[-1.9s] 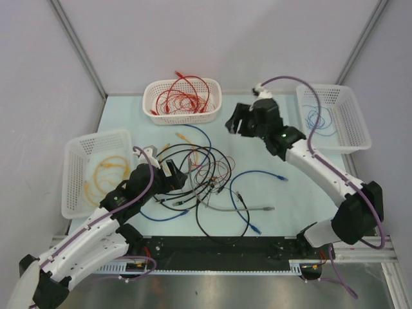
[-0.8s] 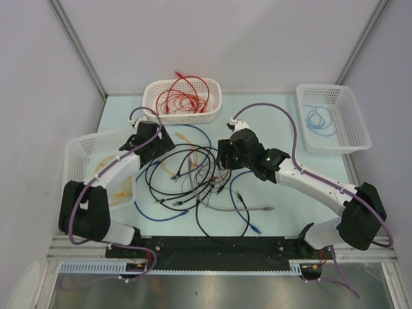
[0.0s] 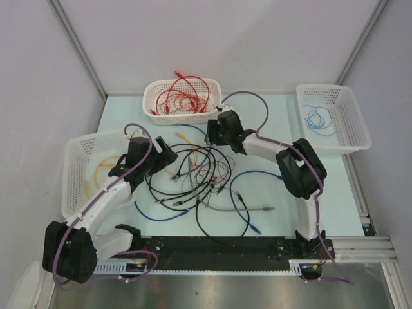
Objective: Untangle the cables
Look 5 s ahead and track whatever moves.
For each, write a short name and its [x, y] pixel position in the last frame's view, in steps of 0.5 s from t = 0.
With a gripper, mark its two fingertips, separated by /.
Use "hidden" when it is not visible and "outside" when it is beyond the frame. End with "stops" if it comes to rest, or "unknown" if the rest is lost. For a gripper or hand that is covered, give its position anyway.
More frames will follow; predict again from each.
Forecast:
blue ethernet cable: [197, 151] [197, 151] [197, 151] [204, 149] [220, 137] [269, 98] [326, 88] [344, 92] [362, 88] [347, 114] [332, 134]
thin red wire: [213, 169] [213, 169] [213, 169] [215, 175] [218, 182] stops
short black cable: [219, 202] [219, 202] [219, 202] [219, 207] [220, 212] stops
short black cable: [207, 165] [207, 165] [207, 165] [209, 169] [211, 174] [210, 176] stops
thin dark wire: [207, 184] [207, 184] [207, 184] [208, 189] [209, 197] stops
robot's left gripper: [160, 165]/[176, 155] [161, 175]/[177, 165] [161, 177]/[177, 167] [160, 176]/[176, 167] [160, 176]/[176, 167] [161, 176]/[176, 166] [164, 178]/[179, 169] [167, 184]/[181, 175] [168, 184]/[183, 175] [169, 185]/[183, 176] [169, 181]/[184, 172]
robot's right gripper: [206, 139]/[218, 139] [205, 142]/[216, 140] [212, 140]/[213, 139] [225, 147]/[225, 147] [232, 131]/[232, 131] [299, 94]/[299, 94] [347, 98]/[347, 98] [357, 106]/[357, 106] [382, 94]/[382, 94] [362, 101]/[372, 114] [308, 76]/[323, 89]

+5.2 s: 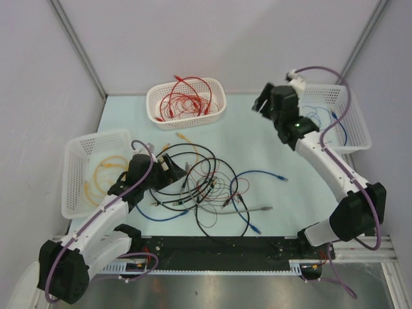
thin red wire: [217, 182] [217, 182] [217, 182] [217, 182] [217, 182] [217, 182] [217, 182] [216, 182] [213, 170] [210, 174] [210, 176]
short black cable: [220, 212] [220, 212] [220, 212] [220, 212] [220, 212] [220, 212] [218, 216] [214, 224] [210, 190] [204, 196] [203, 205]
short black cable: [212, 178] [212, 178] [212, 178] [212, 178] [212, 178] [212, 178] [211, 177] [209, 177] [208, 177] [204, 177] [203, 177]
gray ethernet cable: [218, 198] [218, 198] [218, 198] [218, 198] [218, 198] [218, 198] [218, 198] [217, 198] [209, 181] [205, 182] [204, 187]
robot's left gripper: [171, 181]/[186, 173] [182, 183]/[199, 181] [177, 184]/[195, 181] [177, 186]/[194, 183] [180, 187]/[197, 186] [182, 190]/[200, 190] [185, 193]/[203, 193] [184, 192]/[203, 193] [183, 173]/[201, 173] [187, 167]/[203, 168] [187, 167]/[204, 169]
robot's right gripper: [259, 100]/[274, 108] [230, 169]/[246, 169] [253, 178]/[268, 183] [270, 170]/[283, 180] [245, 181]/[259, 184] [234, 213]/[246, 209] [238, 218]/[246, 214] [237, 216]/[237, 216] [234, 173]/[234, 173] [225, 181]/[227, 180] [229, 188]/[239, 185]

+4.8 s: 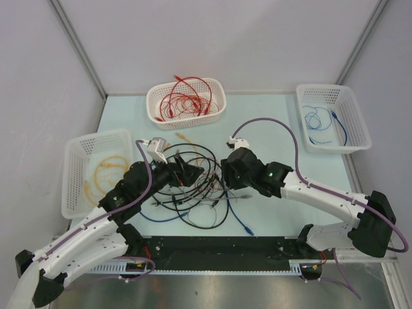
blue ethernet cable: [247, 198] [247, 198] [247, 198] [243, 190] [239, 179] [240, 182] [242, 176] [241, 172] [239, 174] [237, 176] [234, 188]
thin red wire: [210, 176] [210, 176] [210, 176] [210, 177] [207, 178] [208, 179] [213, 179] [214, 178] [213, 178] [212, 178] [204, 156]
short black cable: [203, 205] [203, 205] [203, 205] [203, 205] [202, 205] [204, 213] [214, 215] [226, 216] [227, 216] [227, 216] [236, 209]
short black cable: [203, 177] [203, 177] [203, 177] [203, 176] [199, 173] [201, 180] [207, 174] [207, 170] [207, 172] [206, 174] [211, 191]
gray ethernet cable: [204, 186] [204, 187] [204, 187] [204, 187] [204, 187] [207, 193] [203, 193] [200, 192] [200, 193] [200, 194] [201, 201]
thin dark wire: [208, 198] [208, 198] [208, 198] [208, 198] [206, 198] [205, 202] [206, 205] [207, 206] [207, 206] [207, 206] [211, 207]
robot's left gripper: [186, 166]/[203, 168] [187, 170]/[203, 172] [184, 175]/[200, 176] [184, 177]/[200, 177] [183, 179]/[199, 179] [181, 179]/[198, 179] [177, 168]/[195, 169] [186, 152]/[201, 160] [214, 165]/[223, 177] [222, 172]/[222, 172] [213, 135]/[213, 135]
robot's right gripper: [222, 182]/[233, 180] [232, 200]/[242, 196] [227, 185]/[241, 184] [220, 174]/[233, 176] [219, 174]/[220, 174] [226, 183]/[226, 183] [225, 171]/[225, 171] [229, 167]/[229, 167] [226, 170]/[226, 170] [224, 172]/[224, 172] [218, 172]/[233, 167]

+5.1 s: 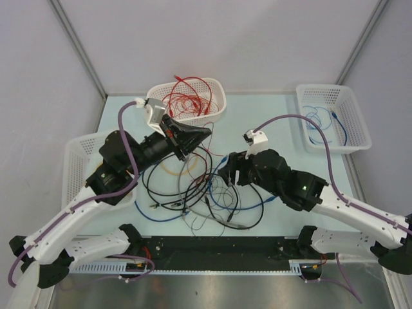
thin red wire: [203, 153] [207, 137] [208, 137] [220, 132] [227, 122] [224, 121] [222, 123] [219, 124] [213, 116] [190, 72] [193, 39]
robot's left gripper: [211, 130]/[211, 130] [207, 117]/[207, 117] [205, 117]/[205, 117] [177, 141]/[177, 141] [160, 145]/[181, 149] [200, 145]/[215, 160] [215, 148]/[222, 156] [222, 149]/[222, 149] [206, 107]/[206, 107] [182, 36]/[182, 36] outside
robot's right gripper: [219, 171]/[235, 166] [218, 162]/[233, 156] [207, 149]/[210, 147] [230, 123]/[230, 123] [238, 103]/[238, 103] [229, 113]/[229, 113] [226, 116]/[226, 116] [225, 117]/[225, 117] [228, 130]/[253, 124] [253, 132]/[279, 130] [243, 153]/[267, 148]

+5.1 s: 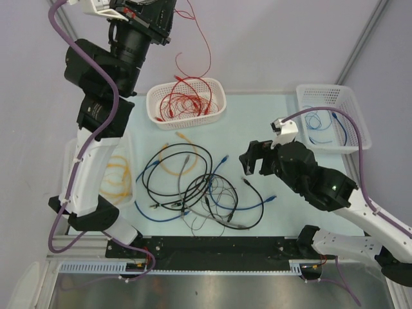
blue ethernet cable: [234, 190] [234, 190] [234, 190] [234, 190] [234, 190] [234, 190] [234, 190] [234, 190] [235, 187] [241, 157] [238, 155]
thin red wire: [193, 35] [189, 54] [183, 61] [183, 81] [187, 102] stops
short black cable: [212, 193] [212, 193] [212, 193] [212, 193] [212, 193] [212, 193] [212, 193] [212, 193] [212, 190] [217, 157] [217, 156]
thin dark wire: [212, 207] [212, 207] [212, 207] [212, 207] [212, 207] [212, 207] [212, 207] [212, 207] [212, 205] [214, 194] [214, 194]
robot's left gripper: outside [179, 14]/[179, 14] [174, 27]/[174, 27] [176, 58]/[179, 57] [167, 65]/[185, 60] [181, 122]/[201, 123] [165, 156]/[185, 157] [162, 163]/[182, 163] [162, 164]/[183, 164] [163, 162]/[183, 162] [173, 155]/[187, 158]
robot's right gripper: [241, 156]/[265, 151] [247, 153]/[271, 150] [250, 143]/[275, 142] [247, 141]/[270, 141] [241, 143]/[264, 142] [231, 183]/[250, 178] [211, 204]/[225, 196] [212, 199]/[220, 195] [213, 201]/[215, 200] [213, 163]/[213, 163] [220, 158]/[220, 158]

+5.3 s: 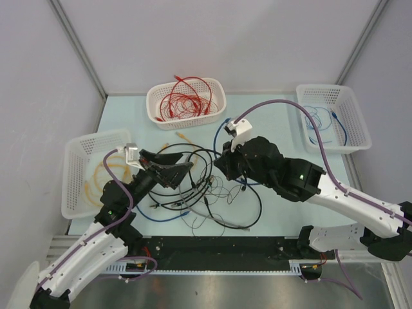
blue ethernet cable: [234, 162] [227, 174] [227, 175] [227, 176] [226, 176] [226, 175] [230, 175] [234, 173] [231, 175] stops
short black cable: [216, 165] [215, 171] [214, 175] [214, 179] [215, 173] [216, 157] [211, 147] [206, 177] stops
thin dark wire: [214, 198] [214, 205] [214, 206] [214, 207] [214, 207] [214, 207] [215, 206] stops
robot's left gripper: [183, 154]/[192, 162] [190, 149]/[199, 157] [204, 153]/[212, 158] [197, 156]/[202, 166] [186, 156]/[199, 166] [194, 152]/[194, 152] [186, 153]/[186, 153] [171, 158]/[190, 159] [201, 161]/[211, 175] [206, 165]/[215, 183] [212, 175]/[217, 192]
robot's right gripper: [216, 161]/[216, 161] [209, 176]/[209, 176] [209, 183]/[209, 183] [213, 181]/[213, 181] [214, 179]/[214, 179] [212, 181]/[212, 181] [221, 180]/[221, 180] [222, 177]/[222, 177] [218, 180]/[218, 180] stops

